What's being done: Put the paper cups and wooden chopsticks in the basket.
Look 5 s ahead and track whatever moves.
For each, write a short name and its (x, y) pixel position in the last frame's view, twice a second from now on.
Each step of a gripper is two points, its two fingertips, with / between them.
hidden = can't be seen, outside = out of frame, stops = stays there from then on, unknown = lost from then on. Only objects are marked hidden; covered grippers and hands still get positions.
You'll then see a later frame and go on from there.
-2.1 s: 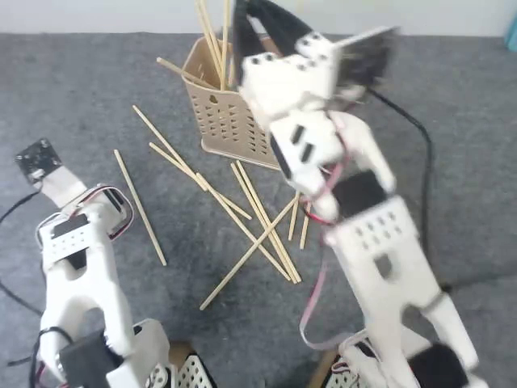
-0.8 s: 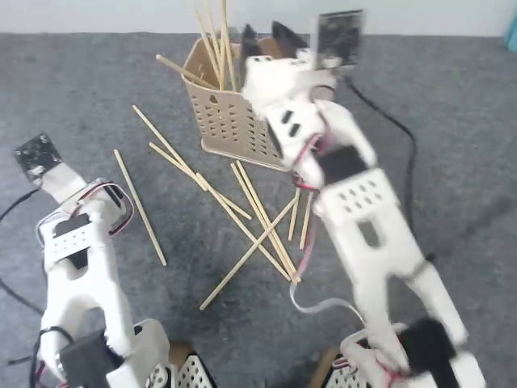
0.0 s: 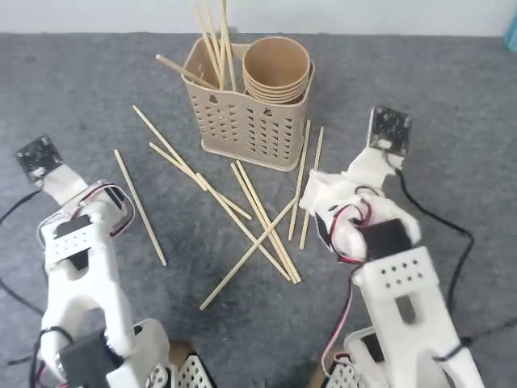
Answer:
wooden chopstick: (312, 188) (312, 188) (312, 188) (312, 188) (312, 188) (312, 194) (332, 184) (306, 142) (267, 94) (228, 46) (224, 44)
right gripper: (316, 194)/(336, 197) (314, 197)/(333, 200) (312, 186)/(331, 190) (315, 170)/(334, 173) (314, 165)/(332, 169) (314, 166)/(323, 168) (339, 150)/(347, 152) (306, 107)/(315, 109) (257, 59)/(267, 59) (208, 10)/(220, 10) (231, 42)/(244, 42)

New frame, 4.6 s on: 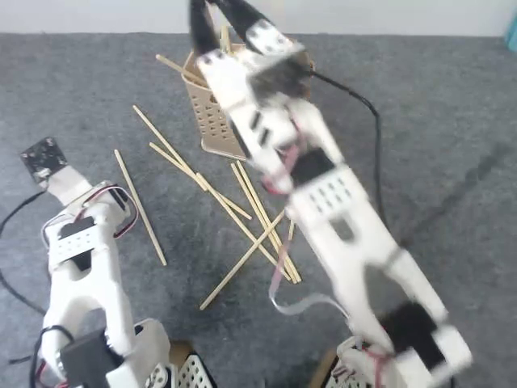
wooden chopstick: (221, 36) (225, 45) (229, 54) (233, 63) stops
wooden chopstick: (141, 208) (141, 208) (141, 208) (141, 208) (141, 208) (141, 207) (143, 205) (126, 158) (120, 54) (168, 15) (196, 55)
left gripper: (102, 214)/(108, 210) (104, 214)/(110, 210) (106, 215)/(112, 211) (107, 215)/(114, 211) (108, 198)/(125, 189) (116, 180)/(132, 172) (121, 170)/(128, 167) (101, 120)/(109, 116) (87, 33)/(95, 31) (129, 0)/(138, 0) (154, 1)/(176, 0)
right gripper: (198, 0)/(210, 0) (239, 53)/(252, 53) (280, 105)/(295, 105) (321, 158)/(337, 158) (333, 210)/(345, 210) (334, 230)/(343, 231) stops

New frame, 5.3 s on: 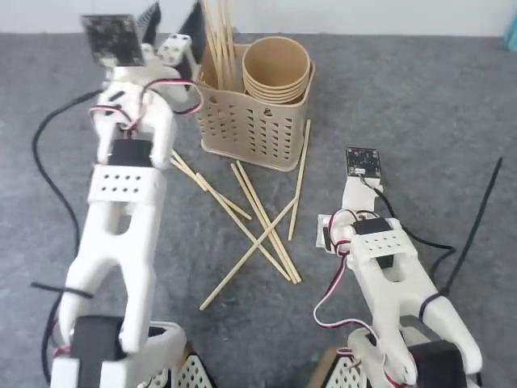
wooden chopstick: (170, 148) (170, 148) (170, 148) (170, 148) (168, 149) (165, 151) (162, 154) (160, 154) (155, 151) (140, 132) (124, 113)
left gripper: (158, 2)/(199, 0) (63, 12)/(70, 11) (79, 118)/(89, 112) (102, 133)/(118, 123) (120, 139)/(135, 128) (134, 138)/(145, 131) (149, 137)/(155, 133) (146, 137)/(152, 133) (140, 132)/(146, 128) (123, 111)/(129, 107) (106, 89)/(112, 85)

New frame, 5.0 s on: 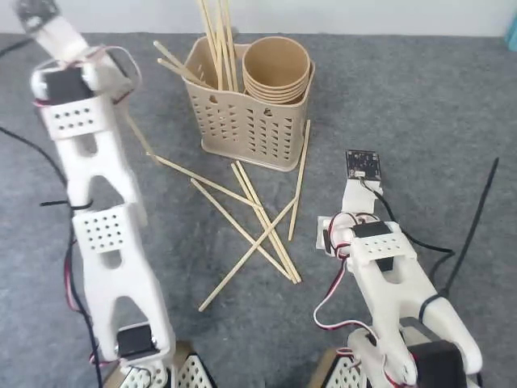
wooden chopstick: (124, 113) (125, 152) (125, 191) (128, 206) (130, 207) (131, 209) (131, 209) (131, 209) (130, 207) stops
wooden chopstick: (300, 180) (300, 180) (300, 180) (300, 180) (306, 192) (316, 213) (314, 210) (314, 210) (317, 218) (319, 226) (288, 159)
left gripper: (106, 89)/(112, 85) (109, 131)/(116, 127) (113, 173)/(119, 170) (118, 195)/(125, 191) (121, 199)/(128, 195) stops
right gripper: (334, 230)/(344, 230) (320, 217)/(333, 219) (306, 204)/(323, 208) (296, 196)/(313, 201) (301, 200)/(314, 204) (313, 211)/(322, 213) (330, 239)/(345, 242) (314, 203)/(334, 205) (317, 198)/(330, 200) (319, 194)/(326, 195) (289, 125)/(297, 125)

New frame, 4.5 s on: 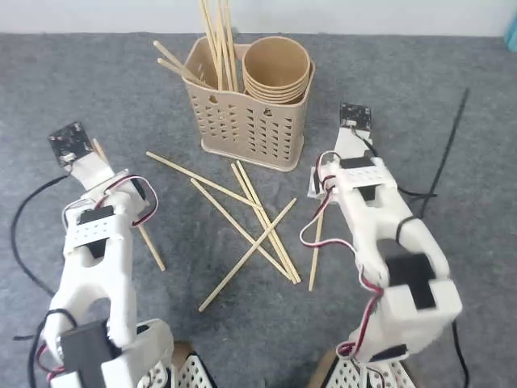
wooden chopstick: (129, 205) (130, 203) (130, 202) (131, 200) (129, 196) (129, 196) (129, 196) (128, 195) (126, 147) (124, 88) (140, 52)
wooden chopstick: (319, 226) (288, 159) (256, 93) (231, 40) hidden hidden hidden (246, 71) stops
left gripper: (122, 199)/(128, 195) (123, 198)/(129, 194) (123, 197)/(130, 193) (123, 195)/(130, 191) (123, 192)/(129, 188) (123, 192)/(129, 188) (122, 192)/(129, 188) (115, 181)/(122, 177) (104, 123)/(112, 120) (92, 54)/(102, 51) (102, 10)/(117, 8)
right gripper: (319, 194)/(326, 195) (289, 125)/(297, 125) (259, 55)/(269, 56) (226, 0)/(237, 0) (193, 0)/(211, 0) (208, 2)/(236, 1) (230, 14)/(255, 11) (297, 78)/(323, 76) (318, 140)/(340, 140) (328, 203)/(345, 203) (333, 239)/(347, 241)

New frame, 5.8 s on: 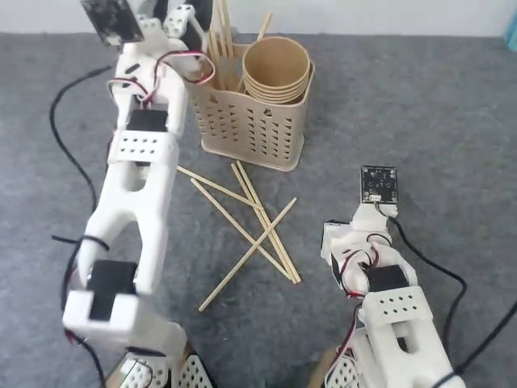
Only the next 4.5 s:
wooden chopstick: (207, 48) (205, 66) stops
wooden chopstick: (204, 180) (204, 180) (204, 180) (204, 180) (204, 180) (204, 180) (197, 195) (181, 190) (174, 194) (175, 208)
wooden chopstick: (241, 229) (241, 229) (241, 229) (241, 229) (241, 229) (241, 229) (234, 237) stops
left gripper: (170, 0)/(199, 0) (123, 20)/(174, 6) (140, 143)/(167, 134) (153, 173)/(174, 162) (153, 167)/(173, 152) (153, 166)/(179, 147) (155, 164)/(165, 156) (152, 147)/(158, 143) (156, 170)/(163, 166) (161, 187)/(167, 183)
right gripper: (333, 237)/(347, 238) (333, 239)/(347, 241) (333, 240)/(347, 242) (333, 241)/(346, 242) (333, 241)/(346, 242) (333, 242)/(346, 242) (333, 242)/(346, 242) (333, 242)/(346, 242) (333, 241)/(346, 242) (323, 231)/(337, 234)

